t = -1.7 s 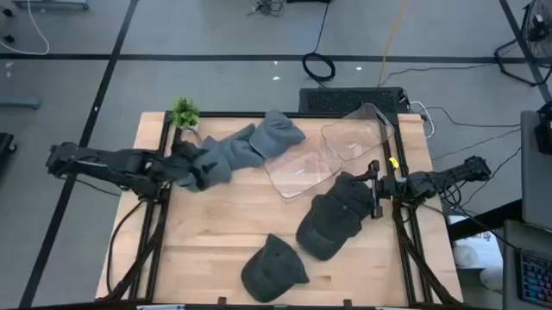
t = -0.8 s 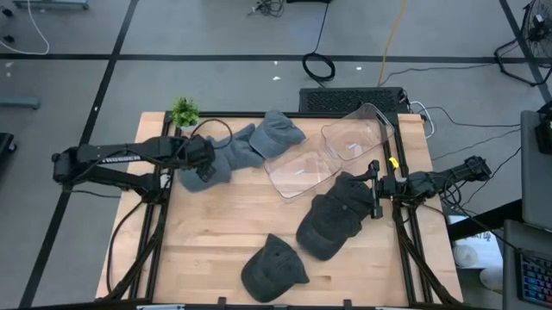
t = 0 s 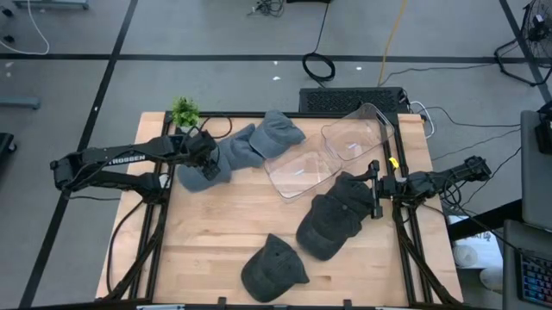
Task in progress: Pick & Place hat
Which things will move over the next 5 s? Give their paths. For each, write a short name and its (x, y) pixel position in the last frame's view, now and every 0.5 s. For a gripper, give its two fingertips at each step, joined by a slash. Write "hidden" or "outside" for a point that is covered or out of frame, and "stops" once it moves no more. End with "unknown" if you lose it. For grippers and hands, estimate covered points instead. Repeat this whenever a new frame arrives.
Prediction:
blue-gray baseball cap: (204, 166) (204, 166) (208, 164) (218, 155) (235, 144) (268, 137) (300, 128) (318, 121) (323, 130) (320, 146) (318, 146)
robot's left gripper: (206, 154)/(215, 164) (207, 156)/(215, 165) (211, 160)/(211, 160) (220, 147)/(220, 147) (237, 137)/(237, 137) (268, 131)/(268, 131) (298, 124)/(298, 124) (322, 112)/(322, 112) (321, 133)/(321, 133) (320, 139)/(320, 139) (317, 136)/(317, 136)
robot's right gripper: (346, 199)/(346, 184) (346, 199)/(346, 184) (346, 199)/(346, 184) (346, 198)/(346, 184) (347, 197)/(345, 186) (348, 195)/(345, 185) (348, 186)/(347, 176) (350, 166)/(354, 160) (349, 156)/(354, 147) (338, 151)/(342, 140) (339, 145)/(338, 136)

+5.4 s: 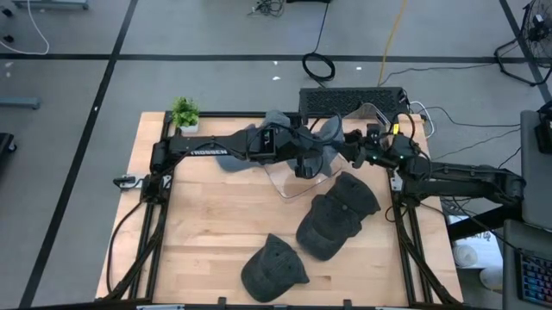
blue-gray baseball cap: (319, 147) (327, 144) (335, 140) (342, 136) (351, 128) (364, 126) (348, 126) (345, 129) (349, 125) (354, 136) (353, 135)
robot's left gripper: (319, 141)/(319, 141) (318, 139)/(318, 139) (315, 132)/(316, 136) (304, 124)/(305, 129) (305, 126)/(306, 131) (304, 127)/(305, 132) stops
robot's right gripper: (331, 140)/(331, 133) (330, 143)/(329, 141) (334, 138)/(334, 138) (341, 128)/(341, 128) (358, 115)/(358, 115) (366, 113)/(366, 113) (346, 117)/(346, 117) (351, 116)/(351, 116) (360, 111)/(360, 111) (358, 130)/(358, 130) (349, 136)/(349, 136)

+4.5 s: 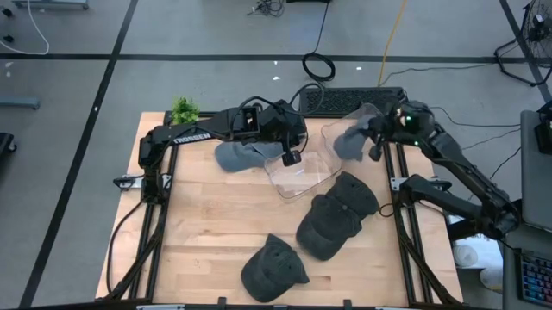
robot's right gripper: (358, 130)/(358, 130) (349, 136)/(349, 136) (358, 122)/(358, 122) (361, 119)/(363, 117) (360, 119)/(369, 108) (355, 117)/(367, 106) (357, 146)/(357, 145) (376, 133)/(376, 133) (362, 140)/(362, 140) (366, 133)/(366, 133) (353, 127)/(353, 127)

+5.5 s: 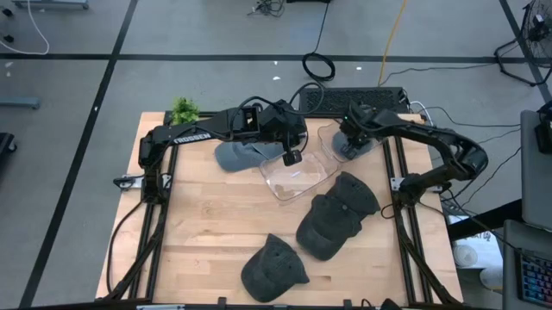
robot's right gripper: (352, 144)/(352, 144) (337, 149)/(337, 149) (364, 136)/(364, 136) (361, 129)/(361, 129) (358, 157)/(358, 157) (372, 148)/(372, 148) (376, 143)/(376, 143) (364, 140)/(364, 140) (356, 155)/(356, 155) (356, 137)/(356, 137) (360, 145)/(360, 145)

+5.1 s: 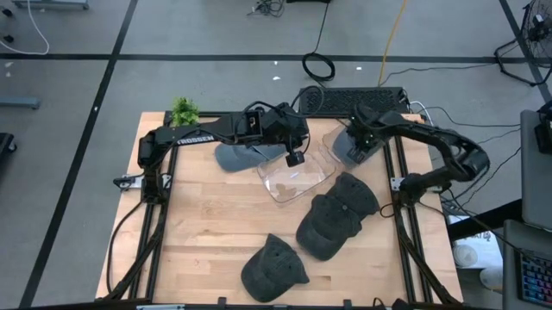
robot's left gripper: (306, 132)/(307, 136) (306, 132)/(307, 136) (306, 132)/(307, 136) (306, 131)/(307, 136) (294, 127)/(295, 132) (267, 130)/(268, 134) (216, 148)/(220, 152) (214, 157)/(221, 157) (213, 161)/(222, 158) (220, 153)/(227, 148) (226, 151)/(233, 147)
robot's right gripper: (361, 148)/(361, 148) (363, 145)/(363, 145) (355, 149)/(355, 149) (356, 153)/(356, 153) (344, 134)/(344, 134) (333, 142)/(333, 142) (328, 150)/(329, 147) stops

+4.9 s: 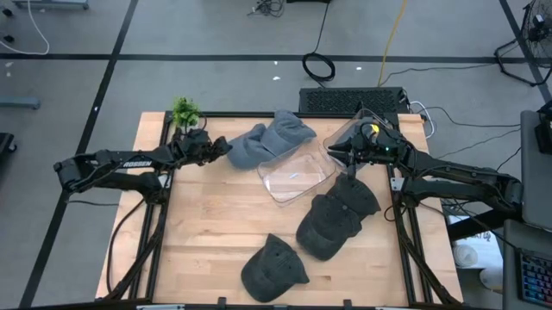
blue-gray baseball cap: (250, 147) (252, 148) (255, 147) (258, 146) (258, 142) (258, 127) (265, 129) (279, 141) stops
blue-gray baseball cap: (287, 133) (287, 133) (291, 132) (295, 132) stops
robot's left gripper: (226, 151)/(233, 147) (226, 159)/(234, 155) (233, 157)/(240, 153) (239, 155)/(245, 151) (245, 146)/(246, 146) (241, 135)/(241, 135) (240, 137)/(240, 137) (253, 150)/(252, 150) stops
robot's right gripper: (328, 152)/(328, 148) (327, 152)/(328, 148) (327, 152)/(328, 148) (327, 151)/(328, 147) (327, 151)/(328, 147) (327, 151)/(328, 147) (323, 145)/(323, 142) (313, 128)/(313, 123) (314, 142)/(307, 132) (311, 144)/(306, 135) (314, 153)/(306, 142)

